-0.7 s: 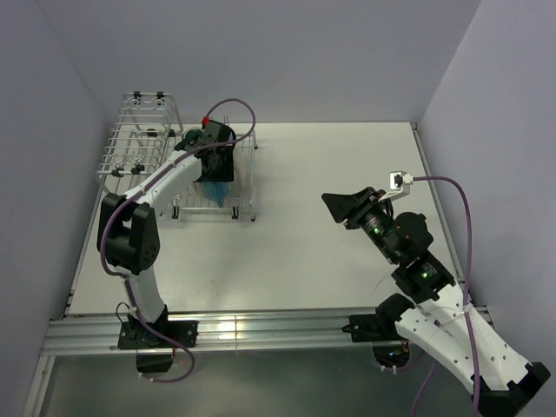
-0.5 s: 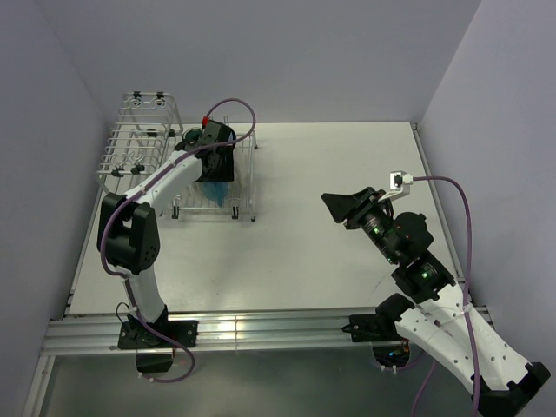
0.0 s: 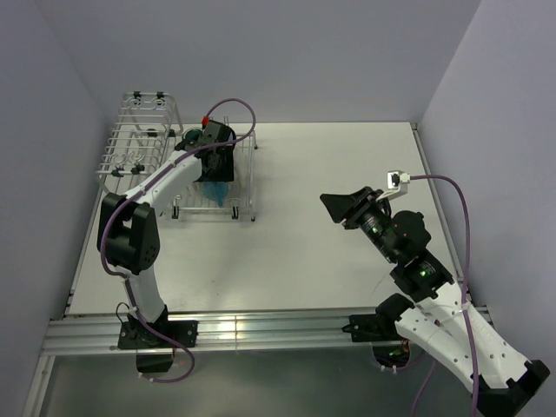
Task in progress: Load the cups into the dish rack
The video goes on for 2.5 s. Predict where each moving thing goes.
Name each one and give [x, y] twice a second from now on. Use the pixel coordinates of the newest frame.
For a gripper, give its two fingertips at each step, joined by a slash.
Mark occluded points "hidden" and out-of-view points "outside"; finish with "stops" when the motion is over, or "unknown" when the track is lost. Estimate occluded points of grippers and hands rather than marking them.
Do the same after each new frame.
robot's left gripper: [202, 180]/[225, 180] [198, 174]/[226, 173] [198, 161]/[228, 160] [204, 152]/[239, 155] [209, 159]/[243, 163] [208, 157]/[242, 161]
robot's right gripper: [321, 195]/[330, 196] [319, 196]/[328, 197] [319, 196]/[328, 197] [332, 194]/[352, 196] [357, 191]/[378, 195] [357, 191]/[379, 195]

